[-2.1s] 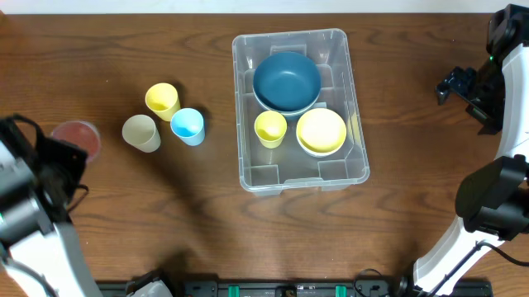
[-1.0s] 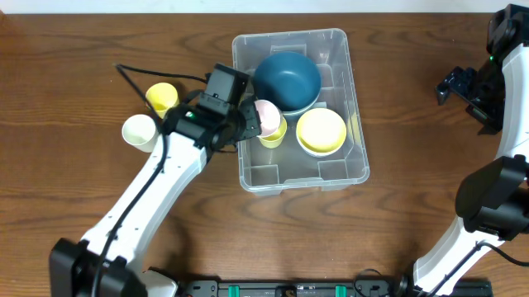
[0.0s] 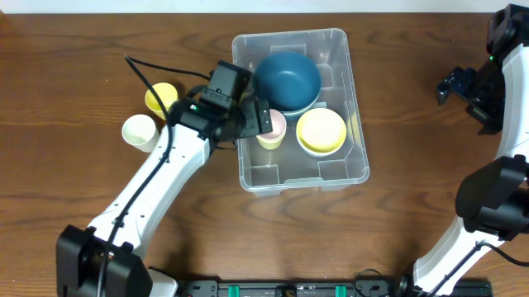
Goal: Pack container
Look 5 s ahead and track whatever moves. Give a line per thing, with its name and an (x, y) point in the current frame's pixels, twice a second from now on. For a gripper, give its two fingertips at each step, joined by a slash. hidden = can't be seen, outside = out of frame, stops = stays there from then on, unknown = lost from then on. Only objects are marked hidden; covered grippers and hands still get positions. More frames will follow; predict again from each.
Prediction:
off-white cup: (141, 134) (141, 134) (141, 134) (141, 134) (141, 135) (135, 123) (197, 130) (259, 138) (288, 140) (278, 124) (269, 117)
robot's left gripper: (220, 126)/(259, 116) (104, 140)/(136, 107) (103, 162)/(130, 132) (115, 159)/(130, 143) (122, 149)/(123, 149) (115, 131)/(115, 130) (123, 98)/(124, 98) (238, 127)/(239, 127) (261, 141)/(262, 141) (255, 117)/(256, 117) (243, 112)/(244, 112)

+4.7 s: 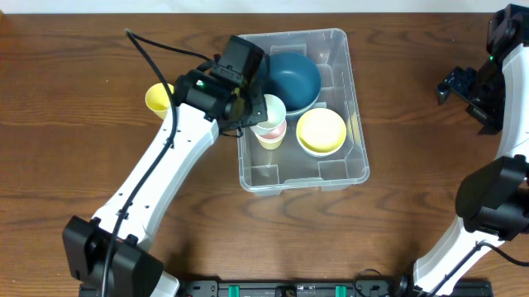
light blue cup: hidden hidden hidden (188, 126) (188, 126) (188, 126) (199, 119) (218, 108) (260, 121) (271, 137) (282, 153)
robot's left gripper: (244, 112)/(245, 112) (244, 114)/(245, 113) (228, 118)/(268, 109) (178, 121)/(216, 102) (154, 142)/(187, 121) (163, 150)/(189, 135) (180, 144)/(181, 144) (190, 113)/(191, 112) (254, 129)/(255, 129) (265, 146)/(266, 146) (260, 155)/(261, 155)

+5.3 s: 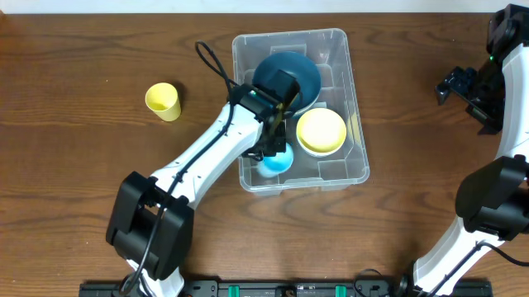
yellow cup: (163, 101) (163, 101) (163, 101) (163, 101) (163, 101) (163, 103) (162, 106) (187, 101) (222, 102) (273, 135) (272, 145)
robot's left gripper: (255, 150)/(260, 150) (246, 148)/(257, 147) (178, 99)/(203, 89) (133, 115)/(157, 99) (129, 125)/(151, 110) (132, 120)/(151, 108) (149, 121)/(150, 120) (141, 103)/(142, 103) (212, 106)/(213, 106) (249, 136)/(250, 136) (248, 150)/(249, 150)

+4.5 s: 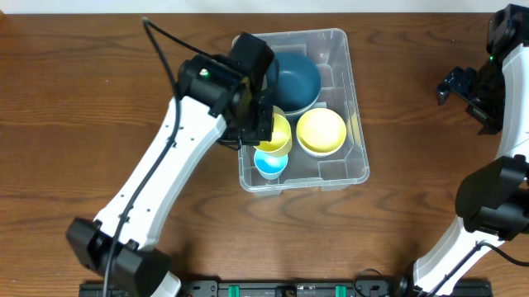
yellow cup: (273, 135) (272, 145) (271, 154) stops
robot's left gripper: (249, 136)/(250, 136) (248, 150)/(249, 150) (248, 150)/(250, 150) (236, 147)/(258, 148) (198, 145)/(229, 142) (174, 156)/(224, 150) (189, 128)/(238, 124) (152, 155)/(197, 149) (153, 163)/(197, 167) (158, 173)/(200, 178) (157, 172)/(199, 178)

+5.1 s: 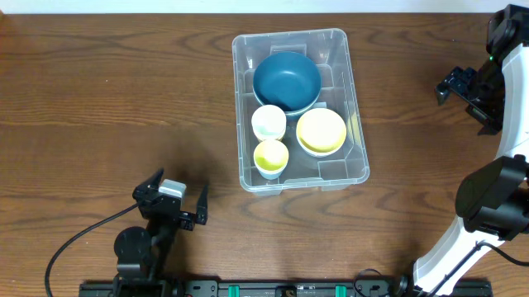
robot's left gripper: (156, 169)/(199, 175) (147, 154)/(194, 160) (155, 162)/(198, 170) stops
robot's right gripper: (441, 102)/(478, 130) (441, 102)/(478, 130) (441, 102)/(478, 130) (441, 102)/(477, 130) (441, 102)/(477, 130) (435, 80)/(478, 111) (433, 94)/(478, 121) (402, 150)/(439, 167) (389, 158)/(432, 162) (387, 160)/(431, 163) (383, 163)/(427, 164)

